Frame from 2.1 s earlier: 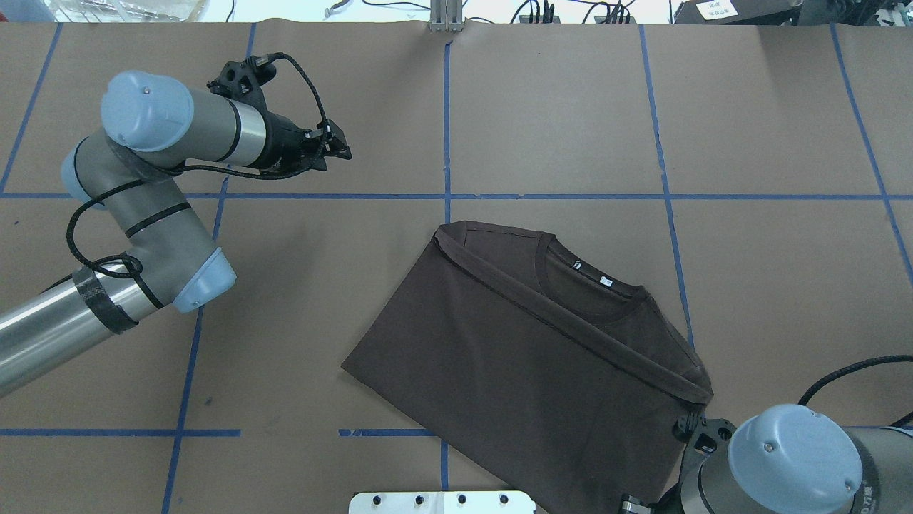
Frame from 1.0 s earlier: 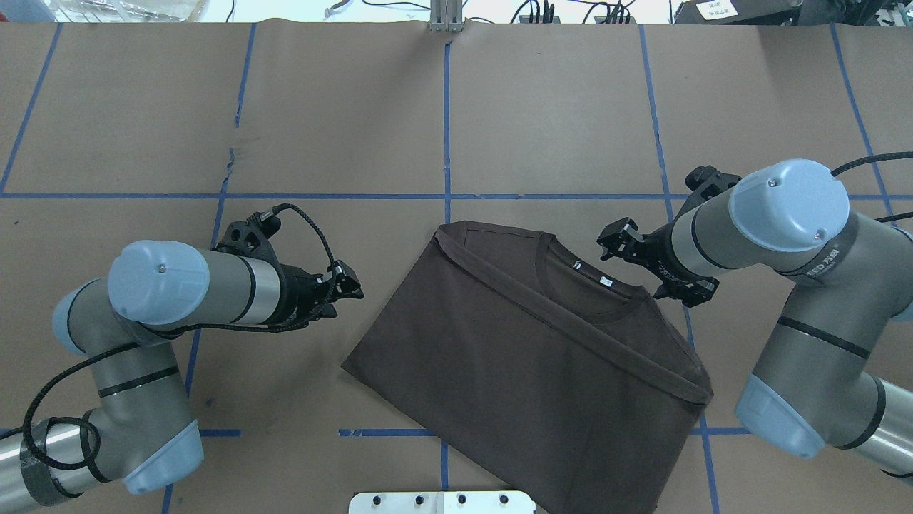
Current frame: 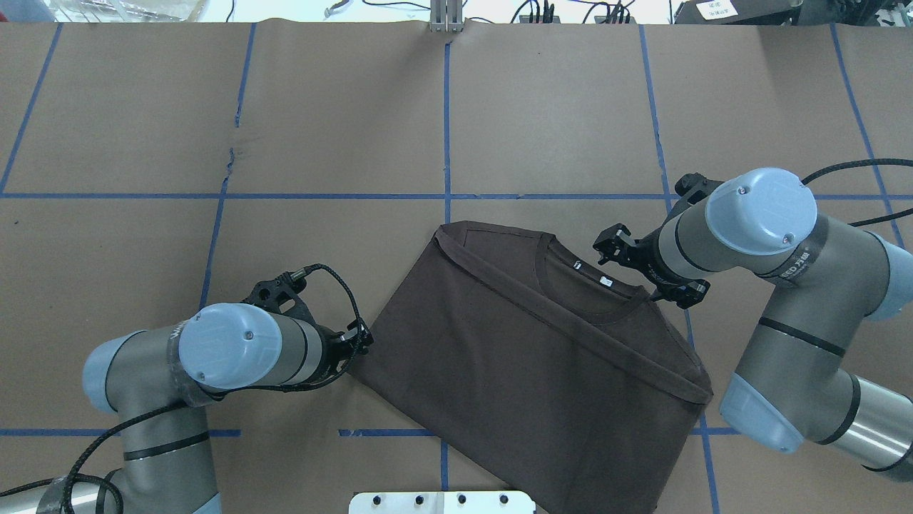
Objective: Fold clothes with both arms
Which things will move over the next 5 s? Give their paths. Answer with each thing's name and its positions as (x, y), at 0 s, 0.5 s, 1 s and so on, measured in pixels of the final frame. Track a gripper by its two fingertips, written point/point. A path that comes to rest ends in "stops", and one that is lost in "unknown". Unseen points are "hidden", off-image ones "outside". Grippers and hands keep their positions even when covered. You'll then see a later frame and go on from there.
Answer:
dark brown t-shirt: (534, 366) (534, 366) (534, 366) (533, 365) (533, 365) (532, 364) (510, 345) (478, 295) (463, 263) (448, 229) (447, 230)
robot's left gripper: (337, 366)/(365, 347) (341, 379)/(369, 360) (344, 381)/(372, 364) (346, 377)/(370, 362) (349, 368)/(362, 360) (349, 350)/(350, 349) (334, 300)/(335, 299) (345, 179)/(346, 179) (375, 106)/(376, 106) (373, 81)/(377, 79) (330, 79)/(352, 67)
robot's right gripper: (604, 262)/(652, 294) (604, 264)/(652, 295) (602, 266)/(650, 297) (602, 265)/(650, 296) (602, 264)/(650, 296) (602, 265)/(650, 296) (601, 265)/(649, 296) (599, 258)/(647, 290) (586, 249)/(634, 281) (561, 240)/(609, 272) (502, 265)/(554, 290)

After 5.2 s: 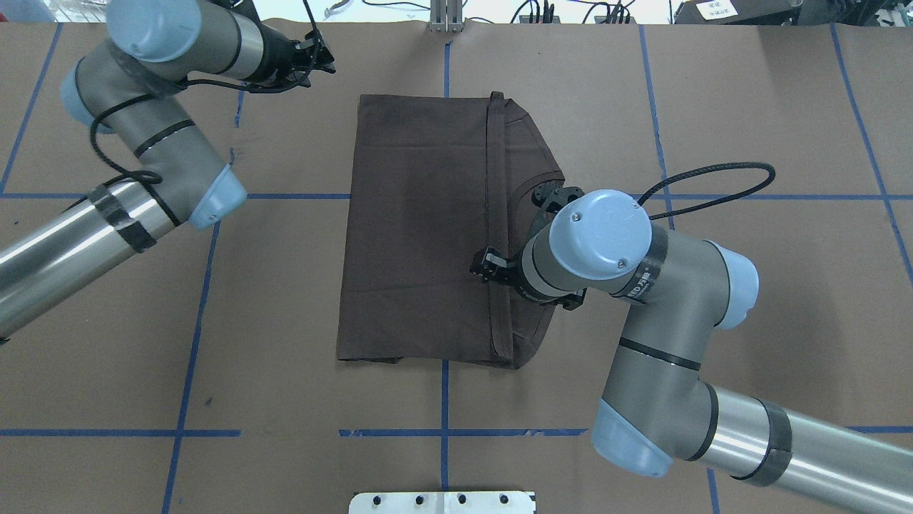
robot's left gripper: (305, 81)/(327, 68) (283, 89)/(306, 76) (282, 92)/(306, 78) (284, 92)/(308, 77) (284, 93)/(308, 79) (287, 96)/(311, 80) (292, 100)/(316, 84) (294, 100)/(318, 84) (296, 102)/(321, 85) (300, 106)/(325, 88) (303, 110)/(328, 91)
robot's right gripper: (483, 284)/(537, 302) (472, 333)/(528, 337) (485, 348)/(540, 346) (493, 353)/(547, 348) (524, 346)/(578, 338) (559, 336)/(613, 326) (516, 320)/(571, 331) (497, 323)/(537, 352) (500, 333)/(533, 359) (507, 341)/(522, 353) (510, 347)/(512, 348)

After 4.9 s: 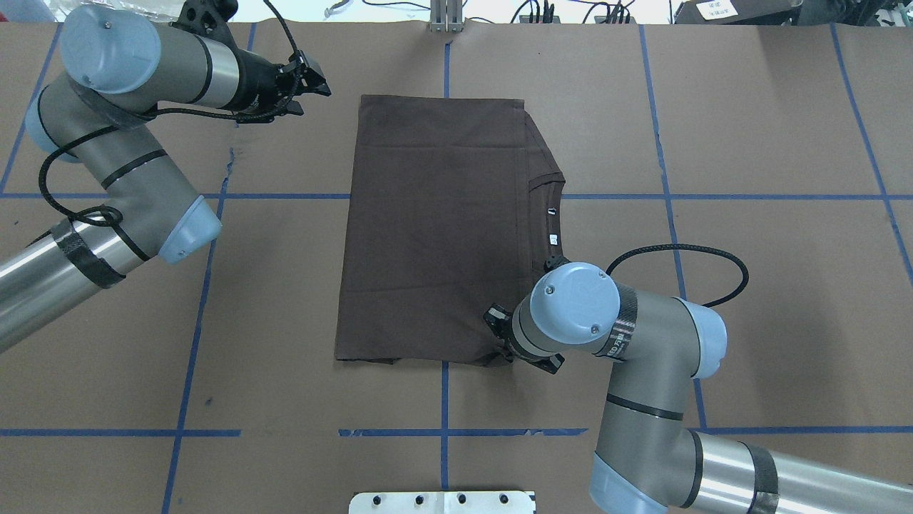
dark brown t-shirt: (447, 231) (449, 235) (452, 238) (455, 241) (456, 242) (456, 242) (456, 254) (456, 271) (456, 288) (460, 288) (466, 274)
robot's left gripper: (302, 109)/(327, 90) (321, 132)/(345, 112) (336, 241)/(360, 220) (347, 338)/(374, 318) (342, 362)/(369, 343) (341, 374)/(368, 356) (343, 379)/(366, 364) (355, 371)/(356, 371) (349, 375)/(350, 374) (348, 397)/(349, 396) (346, 306)/(347, 306)
robot's right gripper: (511, 347)/(513, 348) (511, 346)/(513, 348) (520, 349)/(522, 350) (518, 350)/(520, 352) (517, 351)/(519, 353) (518, 351)/(520, 352) (520, 352)/(522, 353) (520, 352)/(522, 353) (518, 376)/(520, 378) (526, 410)/(528, 413) (529, 310)/(531, 313)

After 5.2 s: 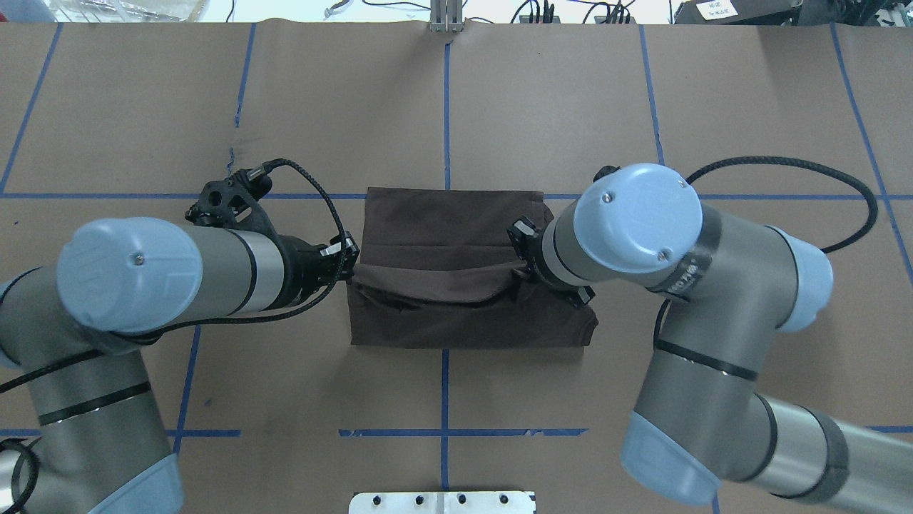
dark brown t-shirt: (468, 268) (467, 260) (465, 252) (462, 244) stops
robot's left gripper: (348, 272)/(349, 271) (359, 193)/(361, 192) (325, 149)/(360, 131) (276, 160)/(325, 147) (120, 145)/(168, 157) outside/(25, 133) outside outside outside outside outside
robot's right gripper: (530, 273)/(532, 275) (508, 190)/(510, 192) (516, 108)/(545, 129) (578, 88)/(623, 115) (748, 97)/(800, 104) (882, 118)/outside outside outside outside outside outside

